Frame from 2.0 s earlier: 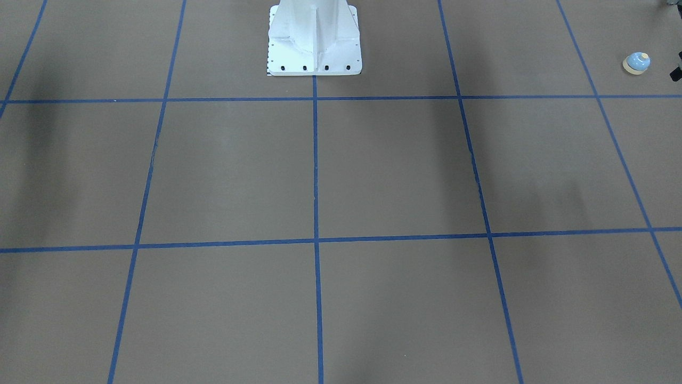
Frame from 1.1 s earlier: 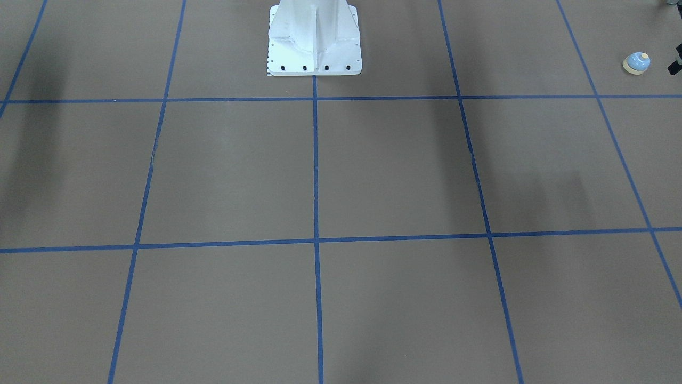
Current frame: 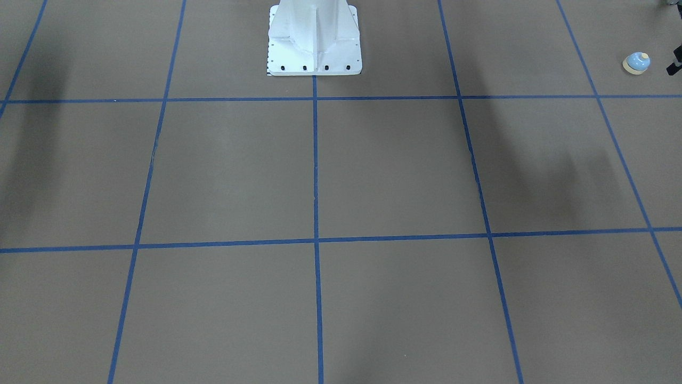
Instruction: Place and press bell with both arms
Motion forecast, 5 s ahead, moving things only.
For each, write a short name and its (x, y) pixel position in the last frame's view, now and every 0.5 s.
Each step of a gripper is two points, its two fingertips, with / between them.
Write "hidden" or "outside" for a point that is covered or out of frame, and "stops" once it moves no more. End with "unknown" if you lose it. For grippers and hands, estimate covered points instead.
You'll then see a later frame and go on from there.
robot's left gripper: outside/(671, 72) outside/(661, 67) (672, 52)/(647, 56) (665, 51)/(641, 54) (659, 56)/(634, 60) (658, 57)/(634, 61) stops

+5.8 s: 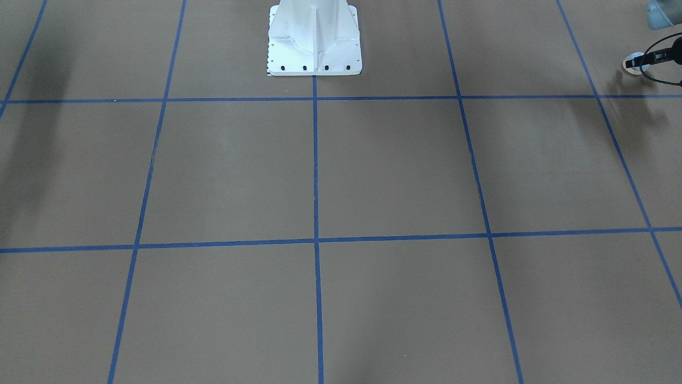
small blue bell: (636, 64) (634, 64) (631, 66) (628, 68) (622, 74) (580, 91) (504, 118) (427, 145) (363, 167) (330, 177) hidden
robot's left gripper: (651, 60)/(630, 64) (647, 61)/(630, 64) (645, 62)/(629, 65) (640, 65)/(625, 67) (634, 68)/(618, 70) (626, 97)/(607, 99) (583, 135)/(559, 137) (458, 156)/(431, 157) (374, 164)/(347, 166) (342, 174)/(317, 176) (333, 177)/(308, 180)

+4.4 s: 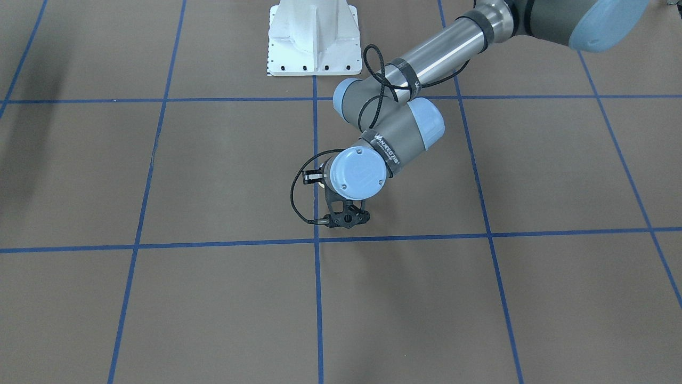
small blue bell: (330, 177) hidden hidden hidden hidden (314, 182) stops
robot's left gripper: (346, 172)/(321, 175) (335, 177)/(310, 180) (329, 177)/(305, 181) (332, 177)/(301, 181) (333, 177)/(297, 182) (380, 161)/(342, 164) (474, 155)/(438, 152) (559, 163)/(522, 156) (582, 161)/(545, 154) stops
robot's right gripper: outside outside outside outside outside outside (142, 162)/(101, 163) (252, 165)/(242, 164) (305, 186)/(305, 186) (310, 176)/(310, 176) (308, 177)/(308, 177)

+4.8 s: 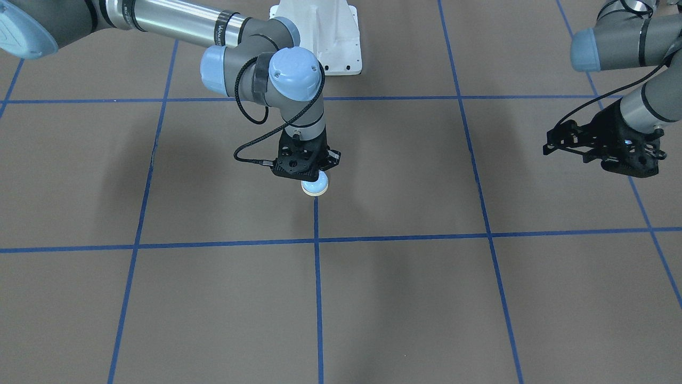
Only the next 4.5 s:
robot's left gripper: (583, 159)/(546, 151) (584, 157)/(547, 149) (583, 157)/(546, 149) (585, 157)/(548, 149) (607, 157)/(569, 149) (677, 145)/(636, 134) outside/(672, 118) outside/(674, 116) outside/(675, 117) outside/(678, 115)
robot's right gripper: (309, 175)/(309, 175) (308, 178)/(308, 178) (309, 167)/(309, 167) (239, 159)/(239, 159) (98, 158)/(98, 158) outside outside outside outside outside

